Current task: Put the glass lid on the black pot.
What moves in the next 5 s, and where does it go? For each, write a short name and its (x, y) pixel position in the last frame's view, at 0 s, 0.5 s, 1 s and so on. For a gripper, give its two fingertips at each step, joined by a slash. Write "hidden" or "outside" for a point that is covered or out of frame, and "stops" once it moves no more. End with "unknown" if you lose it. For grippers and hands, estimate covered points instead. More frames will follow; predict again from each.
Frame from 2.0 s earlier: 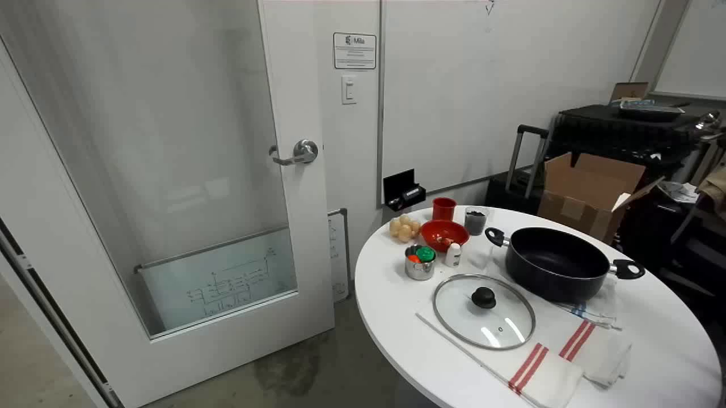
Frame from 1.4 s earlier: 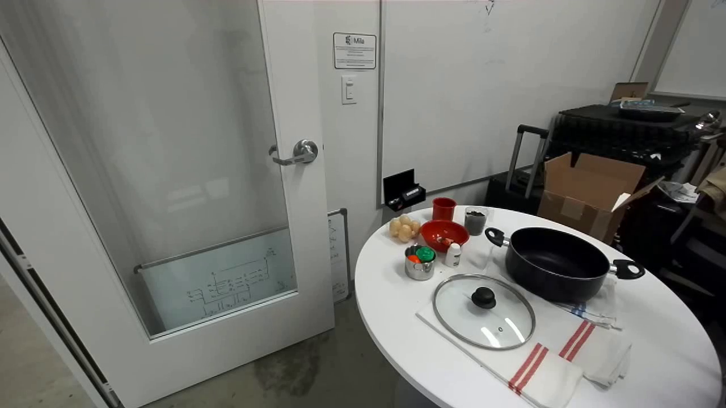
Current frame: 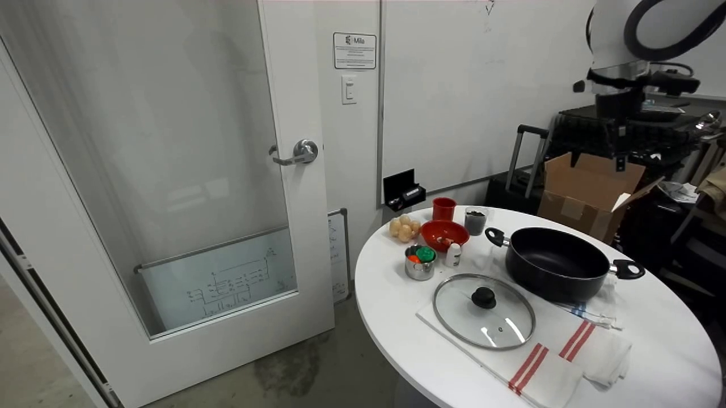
gripper: (613, 159)/(618, 173) (546, 184)/(554, 199) (512, 211)/(524, 227) (499, 241)/(518, 259) (499, 266)/(526, 283) (494, 283)/(524, 300) (486, 292)/(517, 310) (477, 289)/(507, 308) (475, 289)/(505, 307) (475, 293)/(500, 308) (476, 294)/(491, 303)

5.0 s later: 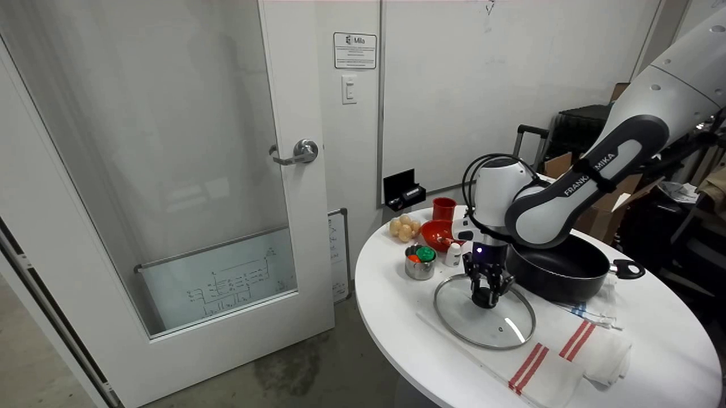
glass lid with black knob: (484, 311) (482, 309) (477, 301) (474, 286) (472, 267) (477, 250) (488, 233) (501, 225) (514, 217) (533, 219) (548, 225)
gripper: (476, 294)/(491, 303) (474, 293)/(489, 303) (468, 285)/(483, 295) (465, 270)/(479, 279) (463, 251)/(477, 261) (469, 235)/(481, 245) (482, 216)/(492, 226) (497, 206)/(505, 215) (510, 201)/(515, 209) (529, 202)/(533, 210) (544, 209)/(547, 216)

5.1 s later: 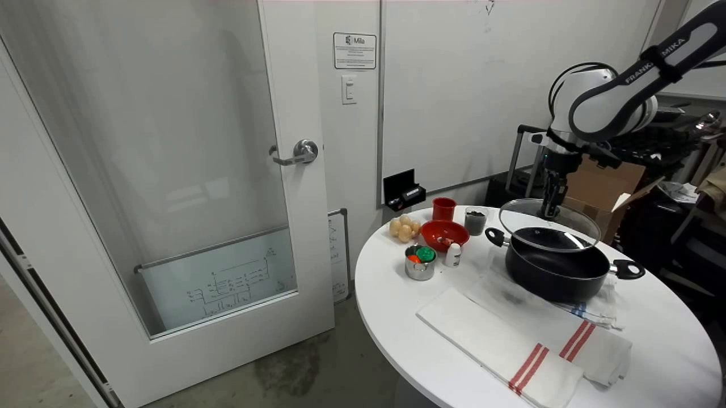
glass lid with black knob: (550, 226) (556, 232) (562, 238) (563, 242) (562, 245) (561, 247) stops
gripper: (546, 209)/(549, 217) (556, 218)/(558, 224) (559, 222)/(561, 229) (561, 227)/(563, 234) (559, 230)/(561, 237) (556, 231)/(558, 237) stops

